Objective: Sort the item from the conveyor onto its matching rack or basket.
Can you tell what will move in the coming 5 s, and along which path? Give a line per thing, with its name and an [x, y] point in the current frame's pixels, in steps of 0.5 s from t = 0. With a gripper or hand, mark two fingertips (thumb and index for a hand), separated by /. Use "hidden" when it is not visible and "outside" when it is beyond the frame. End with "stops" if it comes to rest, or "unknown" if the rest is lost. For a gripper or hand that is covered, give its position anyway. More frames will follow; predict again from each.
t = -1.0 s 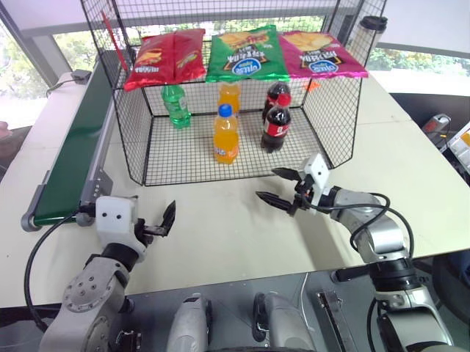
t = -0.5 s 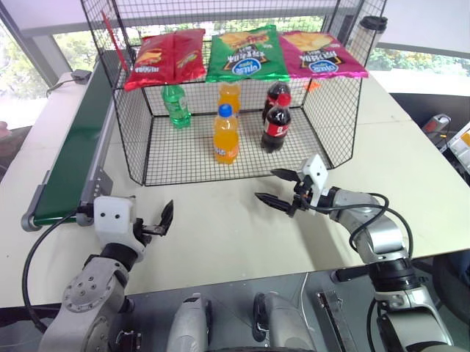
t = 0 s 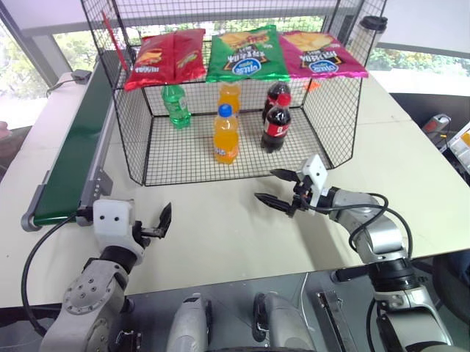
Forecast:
green soda bottle with yellow cap: hidden hidden [72, 51] [89, 68] [82, 87] [71, 112] [60, 138] [40, 174] [37, 187] [35, 182] [79, 142]
left gripper: [132, 199]/[170, 202] [130, 199]/[169, 201] [86, 196]/[134, 193] [49, 212]/[99, 206] [42, 215]/[92, 209] [37, 212]/[87, 207] [32, 206]/[82, 202] [31, 195]/[78, 191] [34, 188]/[71, 183] [32, 185]/[70, 180] [76, 150]/[117, 146]
right gripper: [269, 172]/[254, 194] [262, 177]/[249, 202] [253, 178]/[242, 205] [248, 179]/[238, 206] [248, 179]/[238, 205] [248, 179]/[238, 205] [248, 179]/[238, 205] [248, 179]/[237, 205] [248, 185]/[241, 215] [239, 186]/[236, 223] [235, 178]/[234, 217]
human hand: outside outside [69, 46]/[84, 49] [87, 55]/[103, 56] outside outside outside outside outside outside outside

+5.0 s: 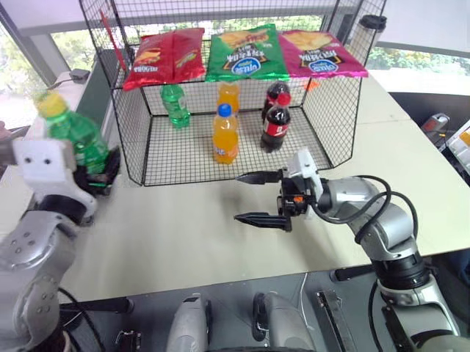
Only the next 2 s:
green soda bottle with yellow cap: [79, 142] [152, 132] [175, 135] [175, 140] [175, 140]
left gripper: [76, 150]/[117, 146] [145, 140]/[178, 139] [164, 142]/[192, 141] [156, 135]/[195, 134] [145, 153]/[186, 153]
right gripper: [235, 178]/[234, 217] [242, 164]/[231, 197] [247, 156]/[232, 185] [247, 157]/[232, 186] [245, 160]/[231, 188]

